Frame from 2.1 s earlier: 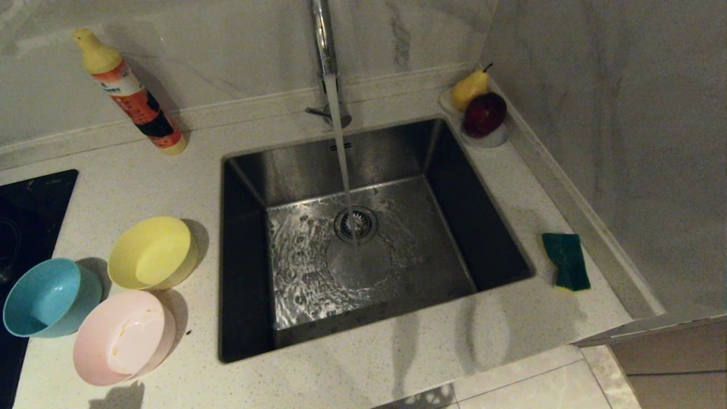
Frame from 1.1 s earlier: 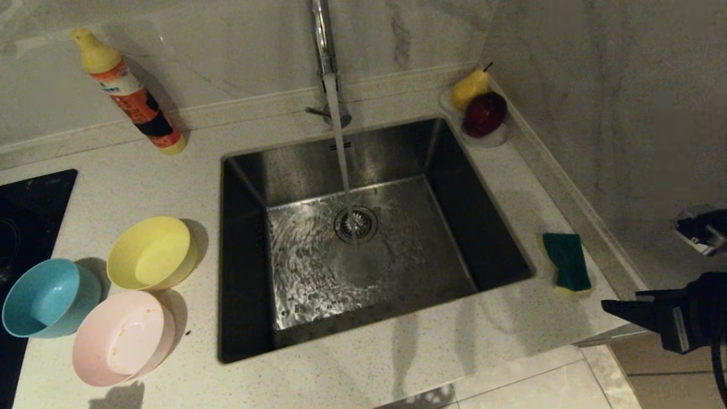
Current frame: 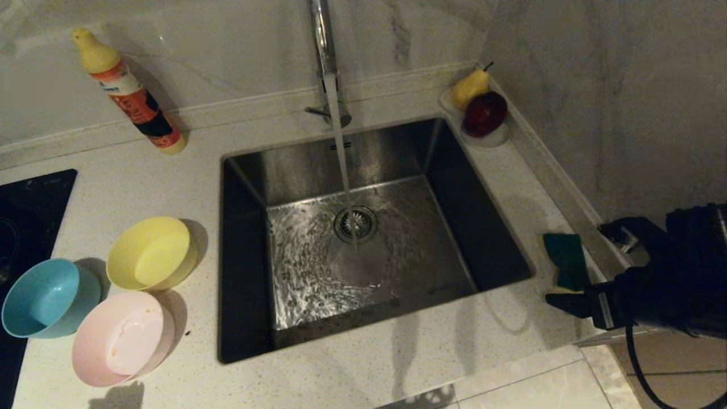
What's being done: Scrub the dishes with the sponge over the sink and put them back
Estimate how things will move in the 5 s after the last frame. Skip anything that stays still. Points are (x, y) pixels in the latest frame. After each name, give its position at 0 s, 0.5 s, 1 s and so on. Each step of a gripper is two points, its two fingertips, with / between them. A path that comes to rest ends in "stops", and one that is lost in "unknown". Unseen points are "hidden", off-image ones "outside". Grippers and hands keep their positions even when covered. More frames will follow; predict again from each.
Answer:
green and yellow sponge: (566, 261) (566, 261) (566, 261) (565, 262) (568, 260) (583, 258) (602, 295) (595, 327) (552, 315) (524, 311) (513, 316)
robot's right gripper: (544, 303)/(594, 292) (537, 284)/(589, 274) (534, 280)/(587, 271) (545, 280)/(577, 275) (560, 275)/(562, 275) (575, 263)/(577, 263) (609, 329)/(610, 328) (598, 357)/(599, 356) (555, 331)/(556, 330) (511, 328)/(512, 328) (507, 335)/(508, 335)

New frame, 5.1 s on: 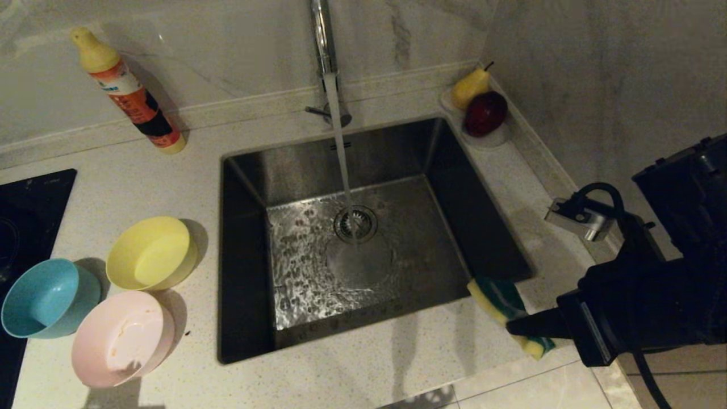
robot's left gripper: outside outside outside (0, 213)/(2, 213) (13, 247)/(14, 247) (17, 272)/(50, 244) outside/(46, 252) (1, 295)/(52, 247) outside/(35, 233) outside/(47, 285) outside/(58, 293)

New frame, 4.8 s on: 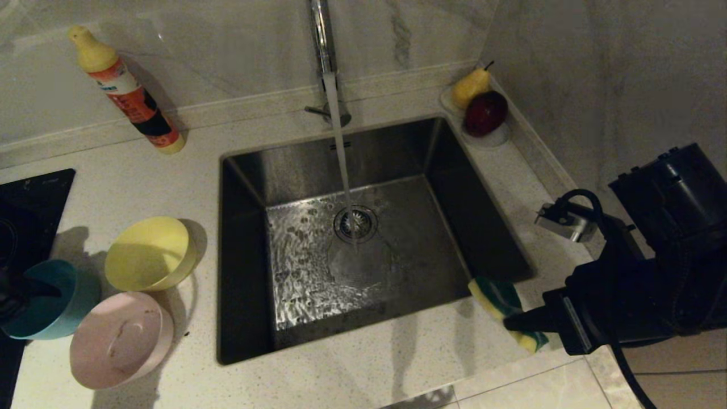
blue bowl: (52, 298) (50, 299) (49, 285) (31, 271) (4, 208) (37, 124) (124, 126) (221, 151) (319, 175) (331, 182) (338, 187)
robot's left gripper: outside/(55, 293) (0, 346)/(59, 299) (23, 316)/(31, 310) (5, 301)/(7, 300) outside outside (142, 145)/(144, 144) (249, 177)/(250, 177) (295, 188)/(296, 187) (308, 195)/(309, 194) (310, 198)/(311, 198)

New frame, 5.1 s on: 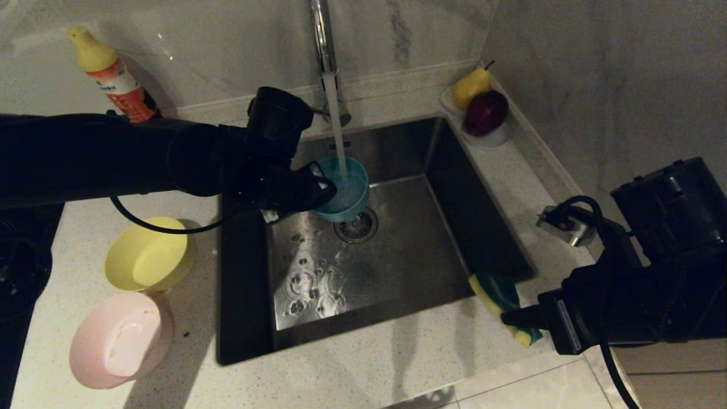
green and yellow sponge: (505, 308) (507, 308) (505, 307) (502, 304) (498, 301) (494, 297) (491, 293) (488, 285) (484, 273) (454, 260) (409, 260)
blue bowl: (338, 189) (332, 184) (307, 145) (294, 138) (281, 131) (269, 124) (270, 133) (277, 162) (292, 215) (315, 252) (332, 243)
robot's left gripper: (310, 200)/(311, 200) (303, 197)/(304, 196) (274, 155)/(276, 154) (251, 130)/(253, 129) (235, 105)/(237, 105) (232, 108)/(234, 108) (228, 110)/(230, 111) (241, 137)/(243, 137) (261, 208)/(263, 208) (288, 245)/(289, 245) (303, 230)/(305, 230)
robot's right gripper: (502, 327)/(503, 326) (503, 326)/(504, 325) (502, 326)/(503, 326) (503, 323)/(504, 323) (501, 325)/(502, 324) (490, 314)/(491, 314) (488, 314)/(489, 313) (483, 301)/(484, 301) (479, 294)/(479, 294) (444, 282)/(445, 282) (397, 296)/(398, 297)

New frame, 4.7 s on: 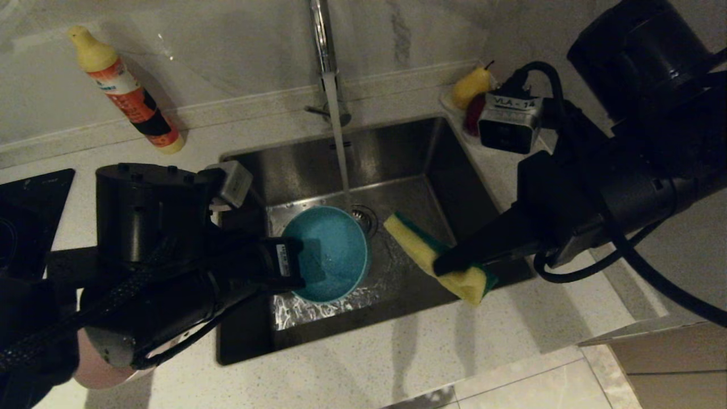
green and yellow sponge: (441, 257) (393, 261) (386, 257) (381, 252) (377, 248) (366, 251) (366, 243) (367, 245) (362, 262) (353, 290) (348, 288)
blue bowl: (323, 254) (336, 237) (342, 241) (346, 245) (351, 250) (351, 243) (346, 244) (351, 261) (349, 265) (347, 263) (344, 260)
robot's left gripper: (295, 245)/(297, 245) (304, 228)/(305, 228) (318, 219)/(320, 219) (322, 234)/(323, 234) (318, 235)/(320, 235) (316, 230)/(318, 230) (314, 230)/(315, 230) (317, 244)/(319, 244) (318, 241)/(320, 241) (313, 243)/(315, 243) (311, 242)/(313, 242)
robot's right gripper: (430, 284)/(431, 284) (381, 286)/(382, 287) (366, 291)/(368, 292) (361, 265)/(362, 266) (357, 259)/(359, 260) (352, 269)/(353, 269) (351, 258)/(352, 258) (349, 255)/(350, 255) (342, 276)/(344, 276) (340, 311)/(341, 311) (323, 310)/(325, 311)

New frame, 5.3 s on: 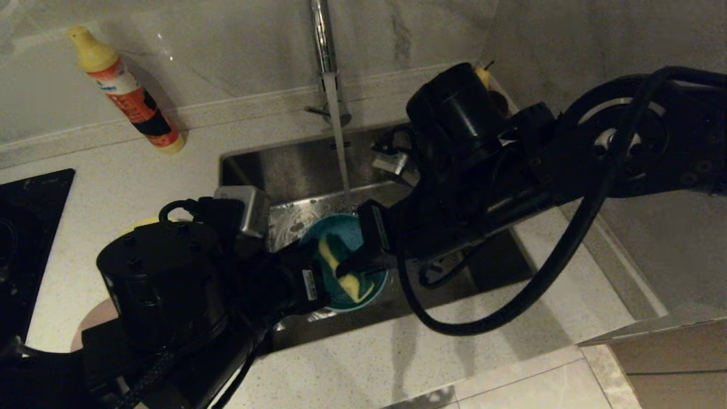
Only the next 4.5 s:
green and yellow sponge: (345, 268) (367, 261) (349, 283) (346, 268) (356, 253) (348, 258) (346, 250) (343, 245) (337, 247) (332, 249)
blue bowl: (343, 261) (342, 259) (342, 257) (343, 258) (338, 257) (329, 253) (329, 259) (329, 263) (328, 258) (326, 253)
robot's left gripper: (309, 242)/(311, 242) (307, 240)/(309, 240) (307, 238)/(309, 238) (308, 240)/(309, 240) (300, 231)/(302, 231) (297, 225)/(299, 226) (294, 228)/(296, 228) (296, 235)/(298, 236) (293, 224)/(295, 224) (292, 224)/(294, 225)
robot's right gripper: (329, 287)/(331, 287) (354, 276)/(355, 277) (334, 302)/(336, 302) (333, 283)/(334, 284) (345, 268)/(346, 269) (329, 277)/(331, 278) (321, 267)/(322, 268) (333, 248)/(335, 249) (330, 268)/(331, 268) (312, 267)/(313, 268)

